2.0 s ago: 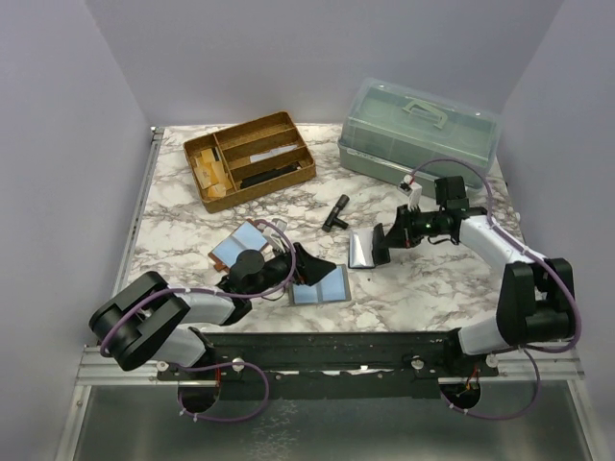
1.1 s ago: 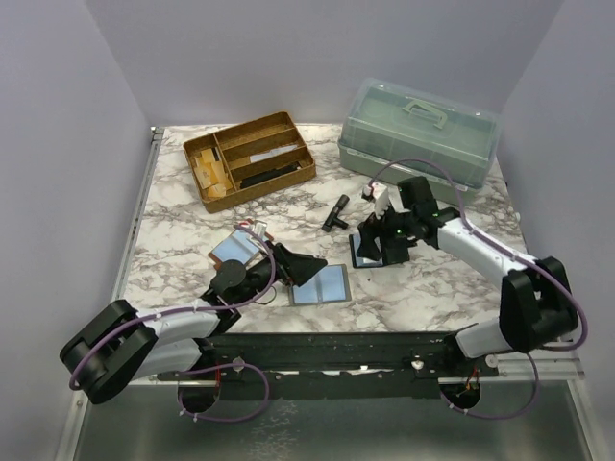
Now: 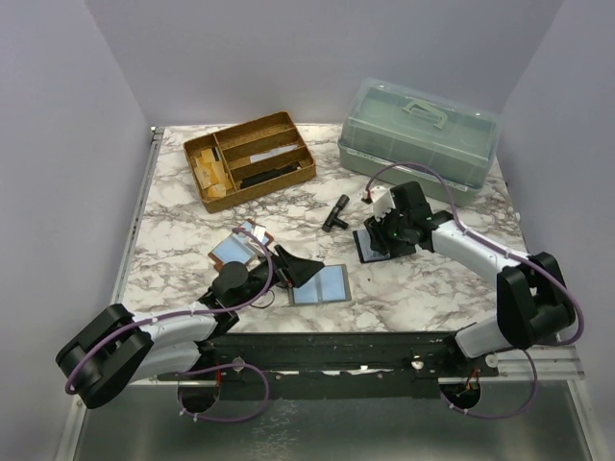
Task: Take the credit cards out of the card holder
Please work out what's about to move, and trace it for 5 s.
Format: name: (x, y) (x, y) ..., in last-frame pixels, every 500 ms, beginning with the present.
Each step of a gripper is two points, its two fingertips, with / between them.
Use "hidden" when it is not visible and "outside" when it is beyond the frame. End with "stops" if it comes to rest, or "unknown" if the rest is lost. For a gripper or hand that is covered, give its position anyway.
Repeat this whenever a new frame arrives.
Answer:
robot's left gripper: (310, 262)/(323, 263) (315, 259)/(329, 258) (320, 260)/(334, 259) (321, 260)/(335, 260) (322, 261)/(336, 260) (325, 259)/(339, 259) (332, 256)/(346, 256) (335, 260)/(349, 259) (337, 260)/(350, 259) stops
robot's right gripper: (373, 246)/(382, 238) (390, 236)/(407, 226) (369, 254)/(388, 240) (374, 250)/(387, 241) (388, 240)/(403, 232) (408, 229)/(420, 224) (376, 240)/(387, 232) (370, 252)/(386, 240) (373, 251)/(389, 240) (379, 248)/(391, 241) (387, 241)/(395, 237)

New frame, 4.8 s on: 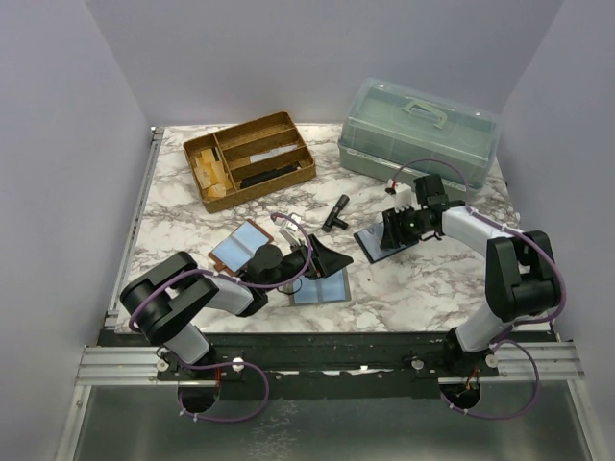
black card holder: (385, 239) (386, 237) (381, 230) (376, 236) (373, 240) (371, 240) (371, 242) (373, 248) stops
pale credit card: (396, 234) (397, 231) (390, 222) (382, 228) (379, 232) (378, 233) (377, 235) stops
robot's left gripper: (340, 260)/(352, 259) (343, 258)/(354, 257) (359, 257)/(369, 256) (365, 248)/(372, 245) (364, 242)/(369, 239) stops
robot's right gripper: (382, 246)/(392, 242) (391, 237)/(397, 234) (395, 229)/(395, 228) (381, 238)/(381, 238) (381, 239)/(381, 239) (381, 241)/(381, 241) (382, 242)/(382, 242) stops

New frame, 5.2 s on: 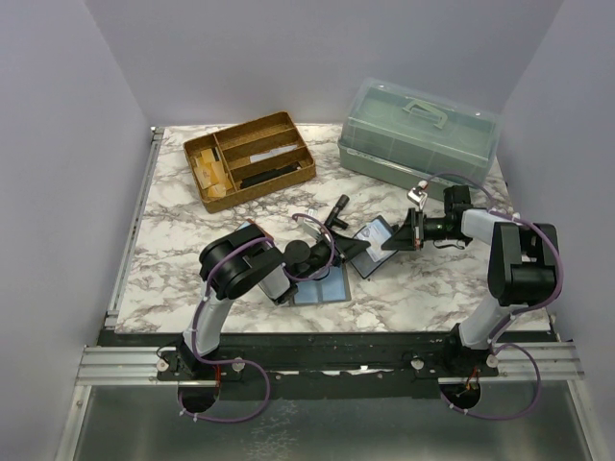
black card holder: (373, 247) (372, 250) (368, 256) (370, 259) (372, 261) (371, 261) (369, 262) (372, 261) (377, 258) (383, 256) (388, 258)
grey card holder: (320, 285) (319, 286) (312, 291) (308, 293) stops
pale credit card: (379, 239) (378, 242) (375, 250) (379, 255) (381, 257) (380, 258) (380, 258) (381, 257) (382, 256) (379, 255) (367, 253)
robot's left gripper: (367, 242)/(367, 242) (368, 245)/(368, 245) (362, 252)/(362, 252) (371, 254)/(371, 254) (377, 254)/(377, 254) (374, 253)/(374, 253) (368, 258)/(368, 258) (373, 257)/(373, 257) (378, 253)/(378, 253) (375, 253)/(375, 253) (362, 255)/(362, 255)

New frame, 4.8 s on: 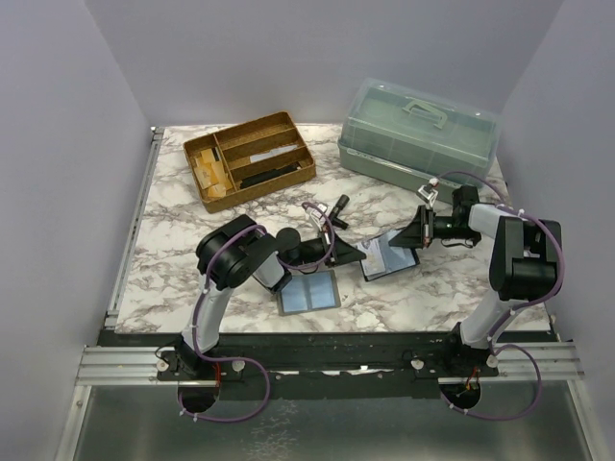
pale credit card: (373, 255) (358, 250) (325, 213) (284, 165) (259, 135) (261, 144) (262, 152) stops
robot's left gripper: (365, 255)/(365, 255) (350, 246)/(350, 246) (316, 215)/(316, 215) (267, 157)/(267, 157) (250, 123)/(250, 123) (259, 145)/(259, 145) (257, 154)/(257, 154) (256, 149)/(259, 152) (240, 130)/(251, 134) (244, 178)/(260, 170) (242, 206)/(263, 203)
robot's right gripper: (389, 242)/(389, 243) (391, 243)/(392, 244) (404, 234)/(407, 233) (401, 229)/(405, 225) (400, 233)/(404, 229) (399, 237)/(401, 233) (398, 238)/(401, 234) (398, 238)/(401, 234) (399, 238)/(401, 234) (401, 235)/(405, 226) (405, 233)/(414, 218)

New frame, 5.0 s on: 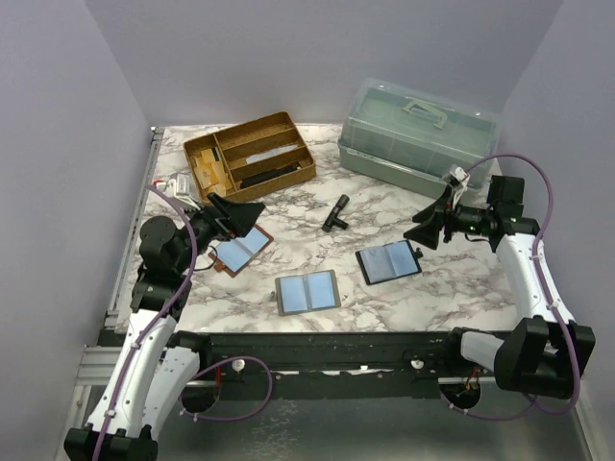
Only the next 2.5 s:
robot's left gripper: (242, 205)/(263, 203) (244, 231)/(264, 224) (249, 245)/(267, 236) (254, 254)/(273, 244) (259, 260)/(279, 251) (234, 233)/(262, 227)
robot's right gripper: (405, 233)/(413, 218) (418, 229)/(431, 210) (421, 229)/(434, 210) (422, 229)/(434, 211) (422, 228)/(437, 210) (444, 199)/(474, 188)

